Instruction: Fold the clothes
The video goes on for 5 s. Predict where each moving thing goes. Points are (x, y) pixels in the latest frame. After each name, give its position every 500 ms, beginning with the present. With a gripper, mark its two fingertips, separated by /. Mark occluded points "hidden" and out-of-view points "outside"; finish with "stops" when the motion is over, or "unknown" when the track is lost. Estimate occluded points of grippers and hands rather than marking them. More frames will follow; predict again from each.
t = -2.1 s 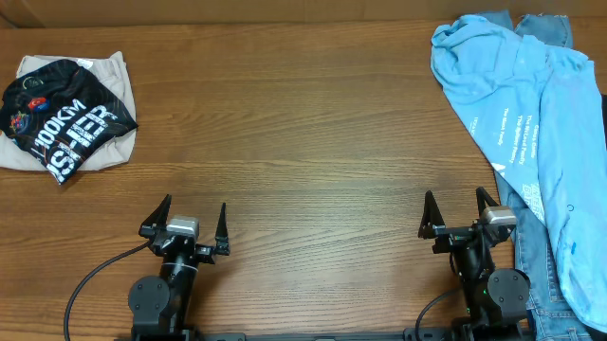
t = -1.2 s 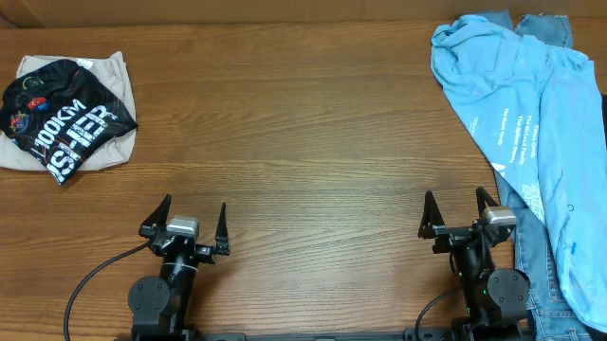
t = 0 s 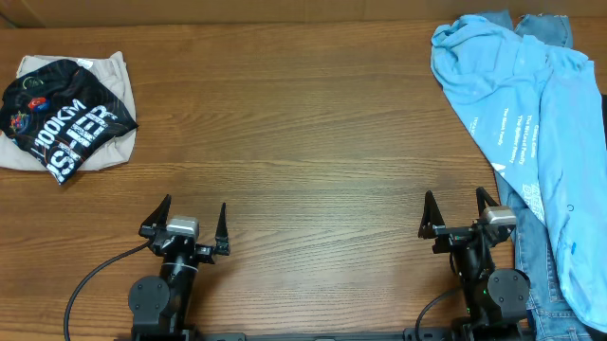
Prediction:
robot's left gripper: (170, 197)/(221, 203) (170, 197)/(221, 203) (170, 197)/(221, 203) (167, 198)/(218, 202) (147, 183)/(203, 182) (145, 166)/(201, 162) (162, 161)/(214, 158) stops
robot's right gripper: (429, 193)/(477, 190) (429, 193)/(477, 190) (429, 193)/(477, 190) (430, 193)/(476, 192) (458, 179)/(510, 188) (498, 163)/(551, 188) (548, 192)/(587, 232) (552, 206)/(572, 225) (552, 205)/(576, 227) (556, 209)/(586, 237) (562, 223)/(584, 247)

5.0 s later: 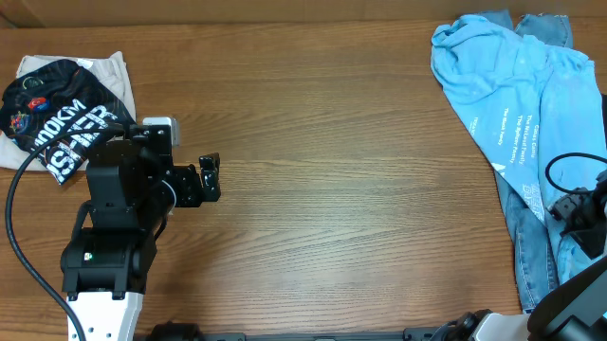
light blue t-shirt: (539, 131) (539, 131) (539, 131) (517, 114) (464, 102) (417, 101) (407, 102) (400, 102) (400, 102) (400, 102) (344, 123)
robot's left gripper: (162, 158)/(214, 156) (162, 158)/(214, 156) (162, 158)/(214, 156) (162, 158)/(214, 156) (162, 158)/(214, 156) (162, 157)/(214, 155) (164, 158)/(215, 156) (215, 179)/(261, 181) (249, 185)/(285, 182) (283, 168)/(284, 168) (156, 131)/(156, 131)
robot's right gripper: (562, 222)/(585, 247) (563, 223)/(581, 243) (568, 233)/(568, 233) (490, 121)/(491, 121) (303, 130)/(303, 130) (228, 110)/(235, 107) (311, 97)/(354, 97) (376, 124)/(422, 129) (378, 126)/(423, 131) (378, 129)/(424, 133) (393, 123)/(439, 130)

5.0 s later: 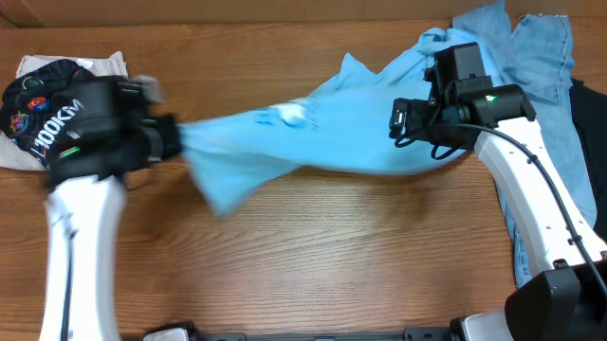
light blue t-shirt: (347, 121) (300, 155) (287, 164) (287, 164) (286, 162) (278, 151) (285, 144) stops
robot's left gripper: (169, 133)/(169, 133) (143, 153)/(143, 153) (134, 156)/(134, 156) (134, 156)/(134, 156) (133, 156)/(134, 156) (109, 133)/(109, 133) (125, 142)/(134, 136) (127, 156)/(145, 146) (124, 172)/(144, 162) (135, 177)/(149, 170) (147, 172)/(157, 166)
robot's right gripper: (392, 125)/(438, 132) (393, 130)/(438, 138) (376, 209)/(417, 218) (349, 261)/(388, 267) (362, 269)/(362, 269) (412, 184)/(412, 184) (426, 176)/(426, 176) stops

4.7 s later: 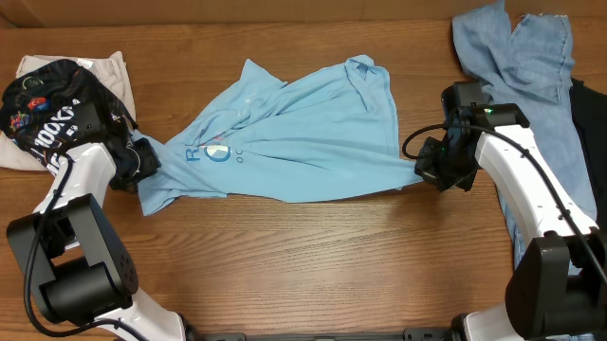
light blue t-shirt: (285, 144) (285, 144) (285, 144) (285, 144) (285, 144) (285, 144) (285, 144) (285, 144) (285, 144) (282, 143) (276, 127)
robot's left gripper: (146, 171)/(153, 167) (150, 180)/(161, 173) (147, 176)/(158, 170) (136, 170)/(150, 163) (135, 174)/(150, 166) (142, 175)/(155, 168) (148, 173)/(155, 170) (150, 178)/(158, 174) (153, 175)/(154, 175) (148, 155)/(148, 155) (46, 74)/(46, 74)
robot's right gripper: (428, 180)/(428, 180) (428, 180)/(428, 180) (428, 180)/(429, 180) (428, 179)/(429, 179) (429, 179)/(429, 179) (429, 180)/(430, 180) (429, 180)/(430, 180) (429, 180)/(430, 180) (429, 180)/(430, 180) (432, 170)/(432, 170) (492, 80)/(492, 80)

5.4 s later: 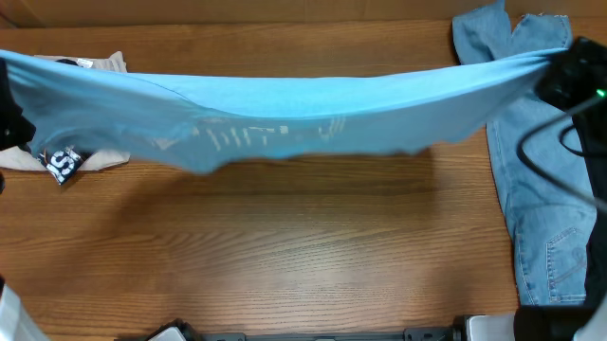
light blue t-shirt: (270, 112) (286, 149) (275, 133) (264, 44) (285, 45) (306, 94) (308, 110) (304, 126) (298, 138) (294, 139) (292, 127)
robot's left gripper: outside outside (49, 4)/(49, 4) outside (129, 46)/(129, 46) (170, 123)/(170, 123) (180, 179)/(180, 179) (169, 211)/(169, 211) (134, 231)/(134, 231) (127, 212)/(127, 212) (120, 185)/(121, 184)
robot's right gripper: (561, 62)/(561, 62) outside (498, 26)/(498, 26) outside (496, 63)/(497, 63) (473, 145)/(473, 146) (454, 183)/(455, 183) (461, 204)/(461, 204) (478, 223)/(478, 223) (483, 208)/(484, 208) (475, 175)/(475, 175)

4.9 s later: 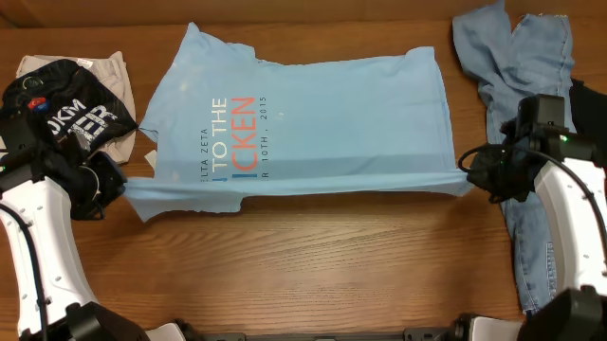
robot's left gripper: (121, 188)/(121, 188) (133, 170)/(134, 170) (138, 156)/(138, 156) (149, 155)/(149, 155) (149, 155)/(150, 155) (147, 149)/(148, 149) (147, 149)/(149, 148) (147, 172)/(162, 162) (163, 201)/(175, 193) (168, 200)/(181, 192) (179, 183)/(179, 183)
robot's right gripper: (477, 180)/(478, 180) (472, 163)/(473, 164) (468, 153)/(468, 153) (459, 152)/(459, 152) (457, 148)/(457, 148) (455, 146)/(456, 147) (451, 141)/(460, 146) (443, 143)/(464, 152) (441, 159)/(462, 169) stops

